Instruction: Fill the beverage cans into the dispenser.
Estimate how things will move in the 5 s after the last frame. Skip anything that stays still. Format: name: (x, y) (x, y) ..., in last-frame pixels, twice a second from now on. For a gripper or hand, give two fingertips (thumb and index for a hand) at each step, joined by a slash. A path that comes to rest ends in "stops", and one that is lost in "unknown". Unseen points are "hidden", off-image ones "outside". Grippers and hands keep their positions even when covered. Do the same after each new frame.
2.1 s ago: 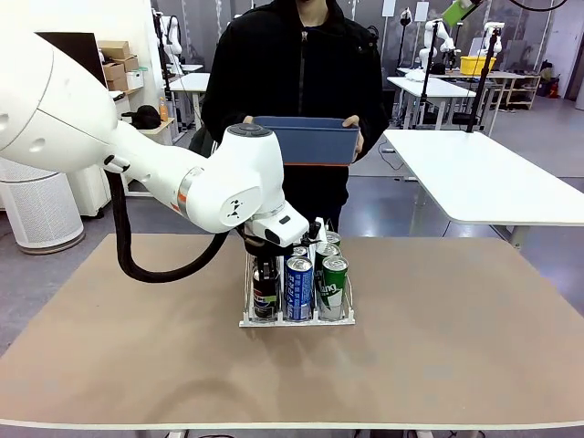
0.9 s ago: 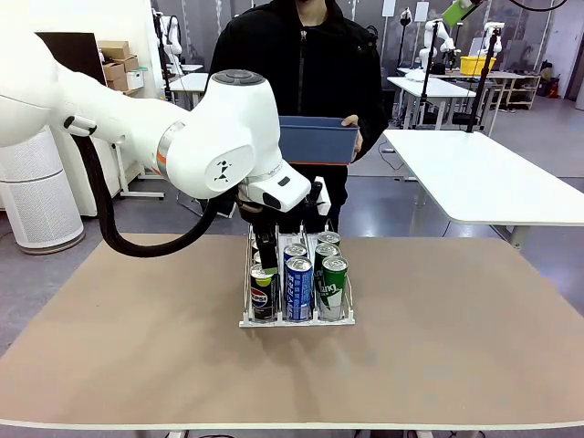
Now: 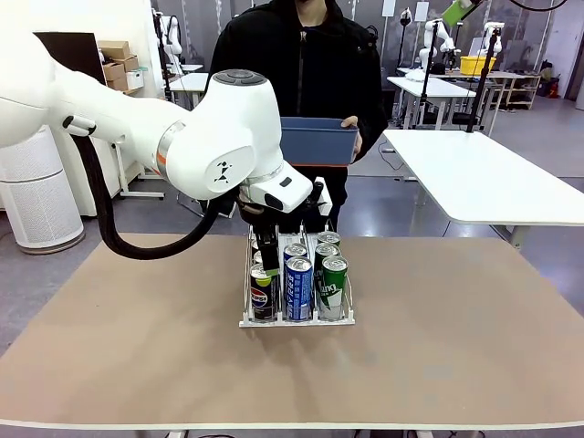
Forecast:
blue beverage can: hidden hidden hidden hidden hidden hidden hidden (288, 130) (291, 123) (265, 95) (219, 77)
hand on the left: (251, 119)/(254, 160) (249, 119)/(254, 160) (246, 122)/(258, 154) (253, 120)/(280, 122) (270, 124)/(286, 123) (268, 126)/(282, 126) (269, 127)/(282, 127) (275, 124)/(286, 126) (281, 114)/(289, 122) (262, 93)/(261, 102) (228, 88)/(213, 88)
robot's left gripper: (273, 274)/(269, 241) (267, 257)/(269, 228) (178, 196)/(194, 171) (137, 87)/(137, 64) (138, 67)/(132, 47) (155, 66)/(141, 55) (160, 32)/(140, 26) (164, 23)/(141, 19) stops

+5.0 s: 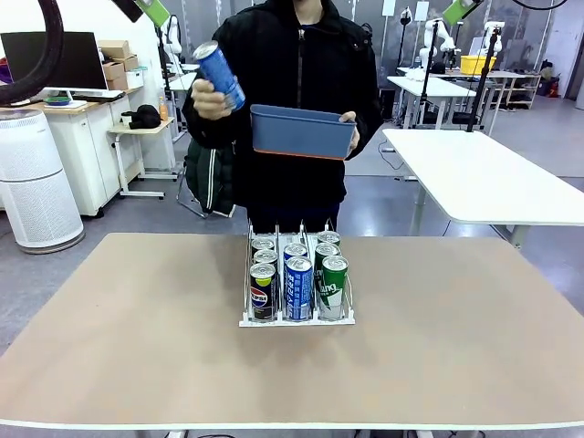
blue beverage can: (219, 77) (202, 99) (201, 104) (203, 108) (204, 111) stops
blue plastic bin: (302, 132) (298, 134) (294, 135) (295, 137) (295, 140) stops
hand on the left: (228, 88)/(213, 88) (218, 98)/(194, 112) (217, 102)/(193, 118) (219, 106)/(195, 121) (221, 111)/(196, 125) stops
robot's left gripper: (164, 23)/(141, 19) (164, 23)/(141, 19) (164, 23)/(141, 19) (164, 23)/(141, 19) (164, 23)/(141, 19) (168, 48)/(148, 42) (169, 65)/(149, 53) (179, 72)/(158, 60) (191, 79)/(170, 67) (201, 91)/(180, 79) (206, 103)/(187, 91)

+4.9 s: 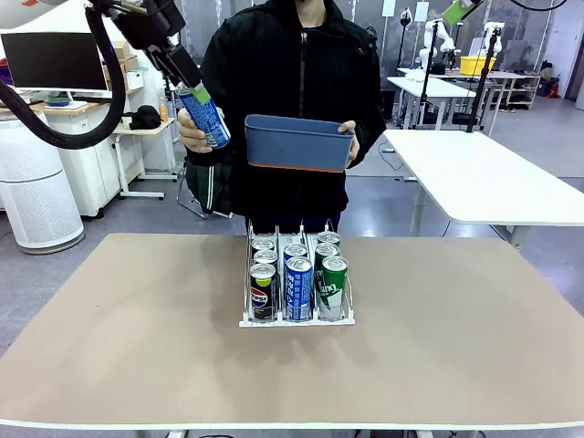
hand on the left: (222, 112)/(195, 127) (220, 112)/(193, 127) (219, 112)/(192, 127) (219, 112)/(192, 126) (219, 112)/(192, 127) (218, 112)/(192, 128) (218, 112)/(192, 129) (220, 111)/(182, 128) (224, 108)/(167, 127) (223, 110)/(171, 130) (228, 108)/(190, 134)
robot's left gripper: (205, 101)/(186, 89) (209, 107)/(190, 96) (209, 110)/(191, 99) (211, 109)/(192, 98) (211, 110)/(197, 101) (208, 110)/(197, 103) (208, 111)/(196, 103) (208, 111)/(196, 103) (208, 112)/(196, 105) stops

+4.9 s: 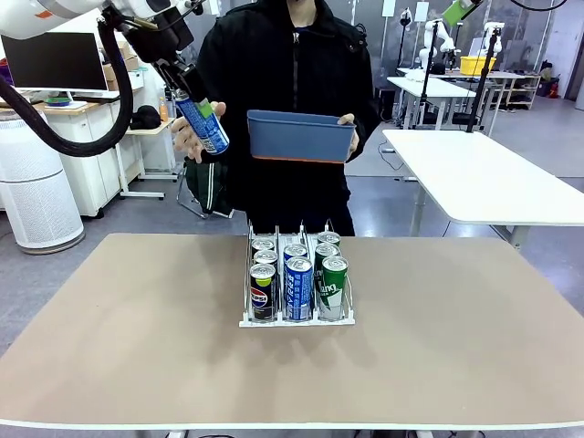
blue beverage can: (201, 120) (202, 120) (233, 156) (264, 191) (276, 201) (297, 219) (311, 249) (305, 277) (299, 287) stops
blue beverage can: (298, 288) (298, 288) (298, 288) (298, 288) (298, 288) (298, 288) (298, 288) (298, 288) (296, 283) (296, 280) (294, 274)
blue beverage can: (296, 273) (296, 273) (296, 273) (296, 273) (296, 273) (296, 273) (296, 273) (296, 273) (296, 270) (296, 267) (296, 261)
hand on the left: (223, 106)/(173, 129) (250, 118)/(255, 157) (251, 119)/(255, 158) (252, 120)/(255, 160) (253, 120)/(255, 162) (248, 121)/(259, 165) (251, 119)/(256, 163) stops
robot's left gripper: (210, 115)/(198, 108) (210, 116)/(199, 109) (255, 139)/(244, 128) (278, 197)/(285, 182) (276, 198)/(284, 183) (301, 216)/(306, 199) (318, 252)/(323, 235) (316, 285)/(321, 267) (303, 293)/(309, 275) (308, 292)/(312, 273) (303, 292)/(304, 273)

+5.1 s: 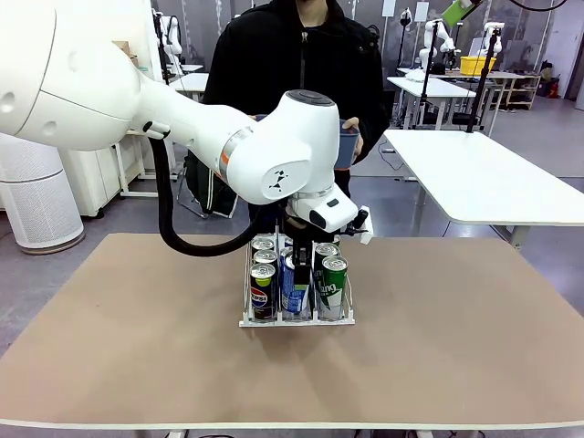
robot's left gripper: (302, 290)/(303, 270) (300, 282)/(300, 263) (300, 280)/(299, 261) (303, 294)/(302, 275) (306, 296)/(304, 276) (304, 285)/(300, 254) (306, 263)/(298, 231) (310, 259)/(300, 226) (310, 259)/(301, 227) (299, 223)/(290, 191) (218, 154)/(216, 126)

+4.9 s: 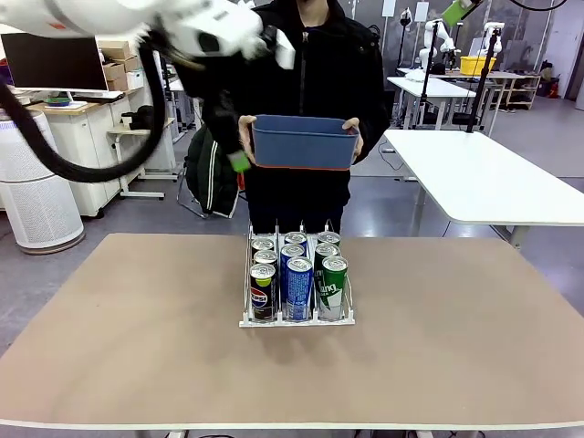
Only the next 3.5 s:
robot's left gripper: (240, 166)/(234, 137) (174, 82)/(169, 57) (162, 8)/outside (161, 2)/outside stops

